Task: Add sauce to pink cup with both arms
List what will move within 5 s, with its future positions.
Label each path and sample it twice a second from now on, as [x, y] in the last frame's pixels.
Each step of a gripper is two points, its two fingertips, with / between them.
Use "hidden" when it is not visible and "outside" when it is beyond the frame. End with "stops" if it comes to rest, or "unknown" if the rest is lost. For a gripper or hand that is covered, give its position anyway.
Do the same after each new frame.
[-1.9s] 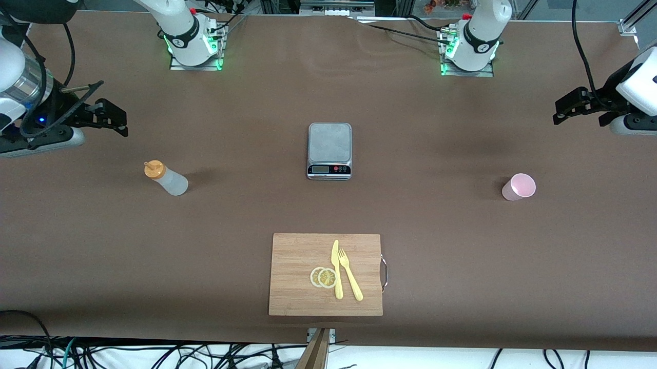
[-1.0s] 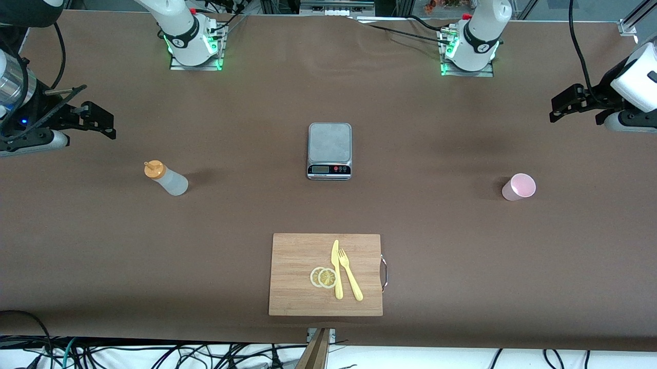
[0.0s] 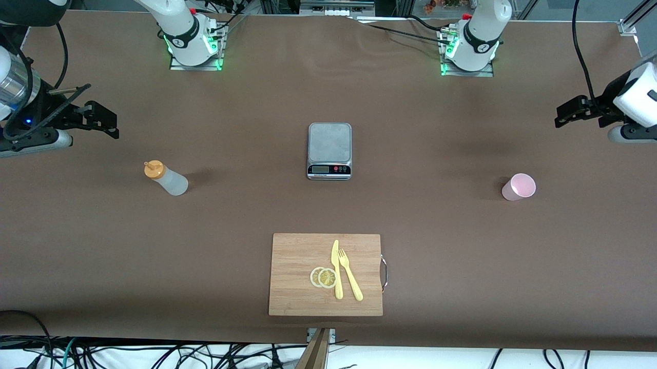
pink cup: [518, 187] [518, 187] [518, 187] [518, 187] [518, 187] [518, 186] [518, 184] [510, 179] [475, 166] [375, 145] hidden
robot's left gripper: [558, 124]/[598, 124] [560, 144]/[599, 143] [550, 173]/[585, 177] [534, 179]/[563, 183] [524, 179]/[546, 182] [522, 184]/[542, 184] [527, 185]/[530, 185] [528, 181]/[529, 181] [486, 168]/[487, 168] [386, 143]/[388, 143] [337, 135]/[338, 136]

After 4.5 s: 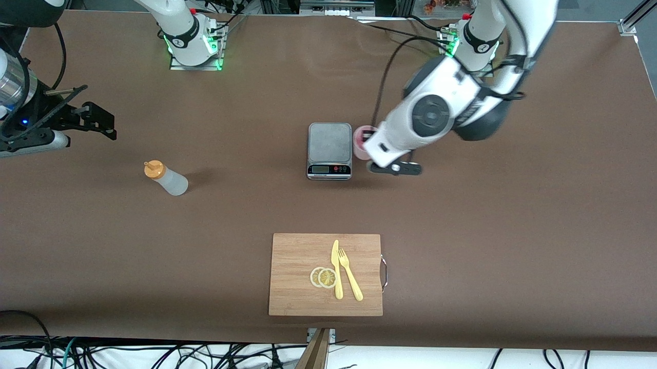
pink cup: [365, 142] hidden hidden hidden hidden hidden [332, 134] stops
robot's left gripper: [378, 142]/[379, 142] [336, 135]/[337, 135] [337, 131]/[338, 131] [334, 133]/[345, 134] [328, 120]/[358, 124] [344, 103]/[379, 106] [406, 118]/[445, 122] [518, 132]/[558, 143] [551, 121]/[593, 130] [546, 128]/[587, 134] [546, 127]/[588, 133]
robot's right gripper: [70, 143]/[112, 136] [69, 143]/[112, 137] [67, 143]/[110, 137] [65, 143]/[108, 137] [71, 148]/[113, 138] [90, 149]/[122, 123] [105, 169]/[121, 137] [128, 192]/[132, 161] [142, 193]/[140, 163] [150, 186]/[145, 159] [159, 187]/[153, 161]

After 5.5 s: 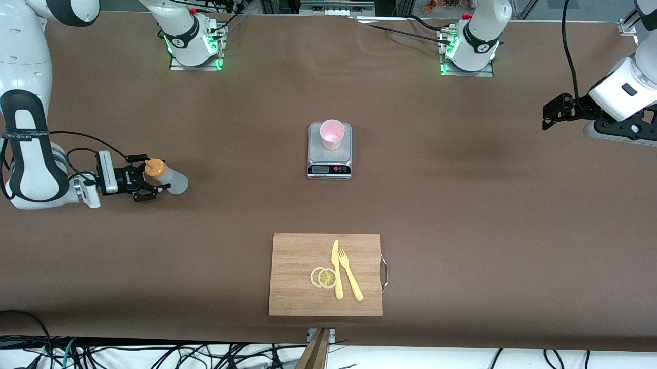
sauce bottle with orange cap: [167, 177] [168, 174] [179, 183] [200, 175] [225, 161] [249, 145] [271, 131] [275, 127] [278, 124] [282, 123] [287, 124]
robot's left gripper: [546, 127]/[587, 133] [545, 128]/[587, 134] [550, 130]/[592, 136] [561, 131]/[603, 136] [559, 131]/[601, 136] [546, 130]/[588, 136] stops
robot's right gripper: [169, 185]/[164, 163] [172, 179]/[169, 167] [182, 186]/[179, 175] [201, 186]/[198, 174] [227, 168]/[225, 155] [247, 153]/[245, 141] [265, 141]/[264, 129] [270, 133]/[270, 121] [277, 126]/[277, 115] [280, 126]/[281, 114] [285, 129]/[286, 117]

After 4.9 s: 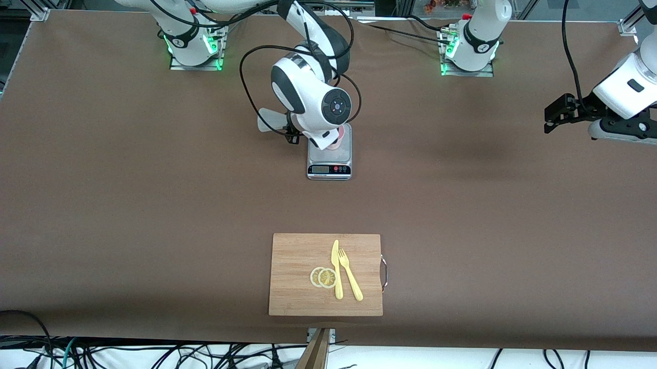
sauce bottle with orange cap: [287, 124] [286, 125] [285, 123] [284, 123] [285, 123] [281, 123] [259, 127] [232, 138] [207, 138] [192, 143] [196, 144]
robot's right gripper: [285, 128]/[287, 116] [283, 131]/[285, 120] [282, 129]/[284, 117] [279, 130]/[282, 119] [281, 129]/[283, 119] [282, 130]/[285, 119] [260, 135]/[264, 123] [226, 139]/[228, 127] [204, 142]/[204, 130] [194, 149]/[192, 137] [195, 153]/[192, 143]

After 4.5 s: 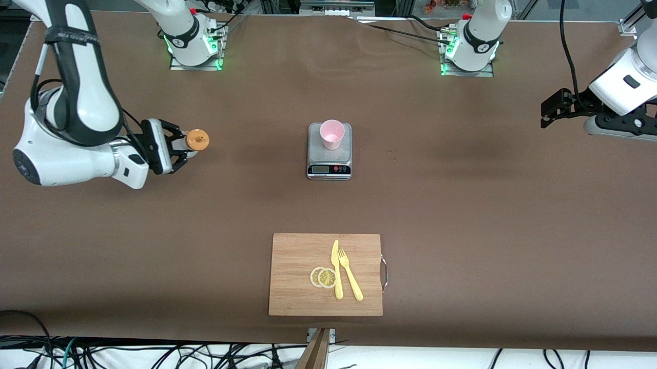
robot's right gripper: [195, 149]/[192, 137] [195, 153]/[192, 142] [203, 151]/[200, 141] [206, 150]/[203, 139] [204, 156]/[198, 137] [188, 164]/[181, 139] [165, 162]/[157, 136] [120, 158]/[116, 126] [83, 142]/[97, 110] [56, 135]/[90, 112] [64, 128]/[104, 114]

